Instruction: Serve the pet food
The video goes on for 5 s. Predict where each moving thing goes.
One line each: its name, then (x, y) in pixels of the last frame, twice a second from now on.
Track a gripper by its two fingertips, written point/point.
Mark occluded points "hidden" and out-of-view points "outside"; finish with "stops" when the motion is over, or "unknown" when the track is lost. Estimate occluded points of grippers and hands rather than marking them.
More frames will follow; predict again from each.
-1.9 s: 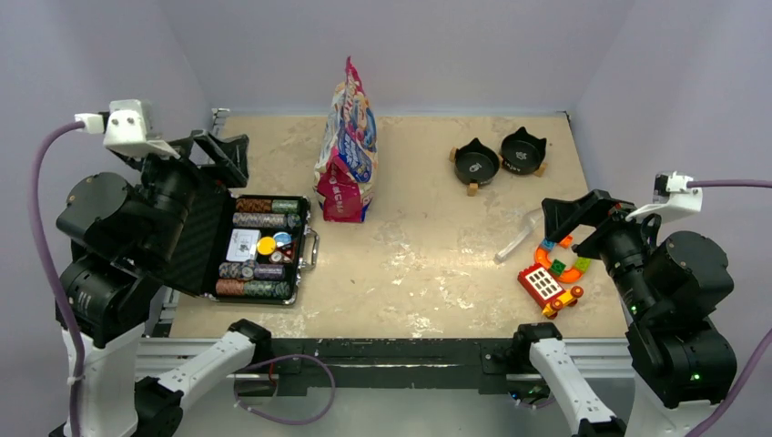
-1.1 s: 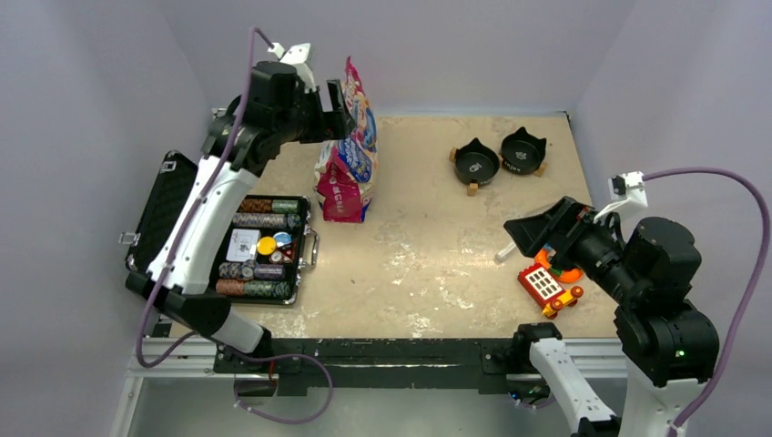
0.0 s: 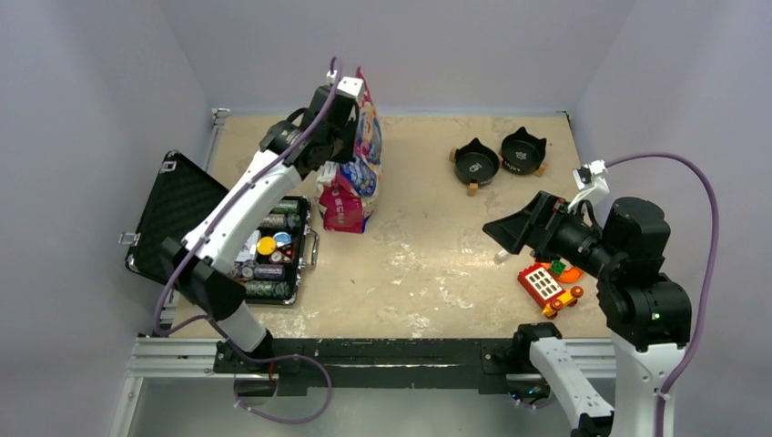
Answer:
colorful pet food bag: (351, 162) (362, 237) (358, 242) stops
robot's left gripper: (350, 154)/(350, 154) (343, 235)/(343, 235) (337, 230)/(352, 234) (344, 212)/(351, 214) (349, 210)/(352, 211) (356, 216)/(356, 216) (355, 216)/(355, 216) (353, 216)/(353, 216) (351, 216)/(351, 216) (329, 206)/(329, 206) (335, 209)/(335, 209)
robot's right gripper: (485, 222)/(511, 227) (440, 225)/(463, 236) (384, 222)/(402, 232) (377, 214)/(388, 221) (370, 220)/(379, 225) (353, 207)/(360, 211) (358, 216)/(365, 220) (355, 216)/(360, 219) (356, 219)/(356, 219) (381, 230)/(381, 230) (365, 219)/(384, 221)

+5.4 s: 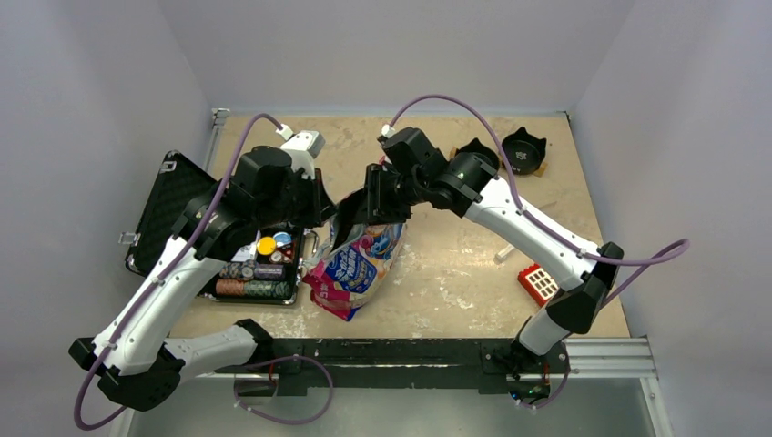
robot's left gripper: (338, 210)/(338, 210) (346, 213)/(347, 213) (344, 206)/(347, 206) (315, 198)/(315, 198) (316, 199)/(316, 199) (312, 190)/(332, 192) (317, 192)/(339, 196) (312, 203)/(338, 208) (329, 197)/(332, 198) (323, 197)/(323, 197) (328, 199)/(328, 199)
robot's right gripper: (356, 221)/(367, 222) (363, 223)/(363, 223) (367, 223)/(367, 223) (402, 230)/(402, 230) (403, 224)/(403, 224) (401, 221)/(401, 221) (402, 222)/(402, 222) (411, 228)/(411, 228) (411, 228)/(411, 228) (408, 223)/(433, 216) (490, 179)/(518, 194)

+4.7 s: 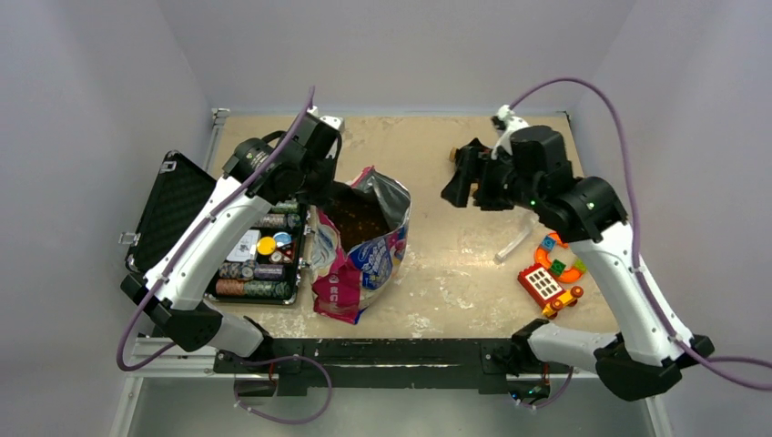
clear plastic scoop: (523, 232) (523, 232) (523, 232) (523, 232) (507, 239) (479, 249) (454, 254) (441, 257) (434, 258) (430, 256) (434, 249)
robot's right gripper: (443, 193)/(472, 194) (500, 204)/(519, 224) (500, 227)/(519, 246) (514, 240)/(522, 246) (503, 250)/(509, 251) (483, 259)/(491, 256) (448, 257)/(465, 256) (433, 259)/(448, 256) (433, 269)/(439, 267) (420, 265)/(421, 265) (427, 263)/(429, 265)

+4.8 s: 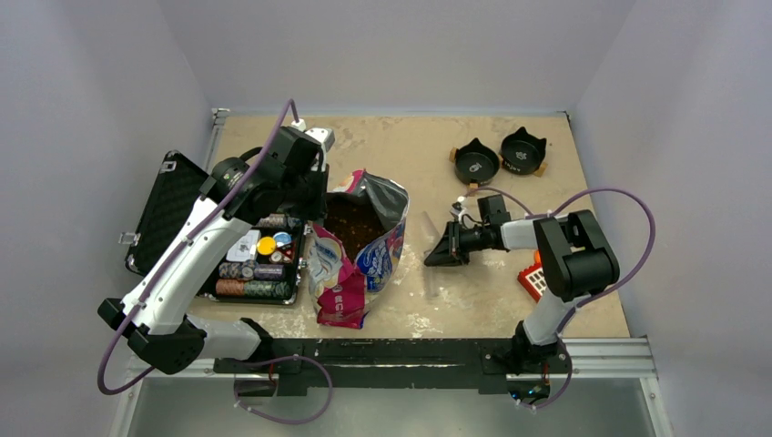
robot's right gripper: (425, 263)/(426, 264) (430, 264)/(433, 268) (434, 258)/(441, 263) (423, 264)/(436, 266) (419, 261)/(430, 261) (412, 264)/(417, 263) (414, 265)/(419, 264) (410, 259)/(410, 259) (423, 254)/(423, 255) (427, 256)/(429, 257) (433, 255)/(435, 257)

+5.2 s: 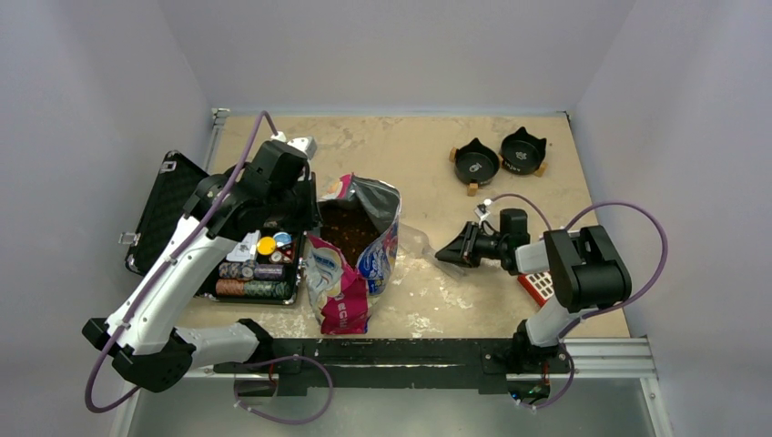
robot's right gripper: (436, 254)/(437, 256) (428, 250)/(433, 252) (419, 257)/(426, 256) (423, 258)/(431, 256) (422, 249)/(430, 247) (416, 254)/(424, 253) (415, 256)/(423, 256) (426, 240)/(436, 240) (409, 261)/(417, 260) (431, 236)/(445, 238) (436, 203)/(445, 203)

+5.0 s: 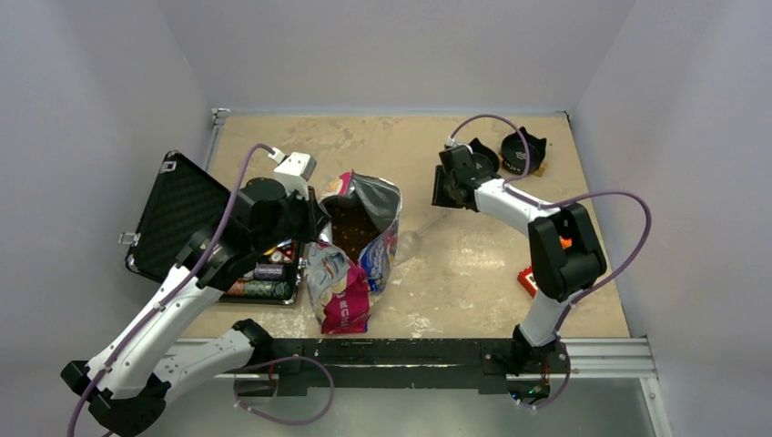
clear plastic scoop: (417, 238) (417, 240) (415, 271) (411, 280) (412, 276) (420, 264) (449, 243) (442, 241) (436, 242) stops
robot's left gripper: (330, 216)/(330, 216) (342, 211)/(342, 211) (329, 213)/(329, 213) (323, 213)/(323, 213) (318, 214)/(318, 214) stops
robot's right gripper: (435, 202)/(444, 202) (442, 219)/(450, 219) (433, 253)/(445, 255) (432, 254)/(450, 245) (438, 275)/(447, 247) (435, 276)/(439, 261) (436, 255)/(440, 253) (418, 253)/(442, 253) (424, 251)/(447, 247) (423, 237)/(430, 236) (425, 240)/(425, 240)

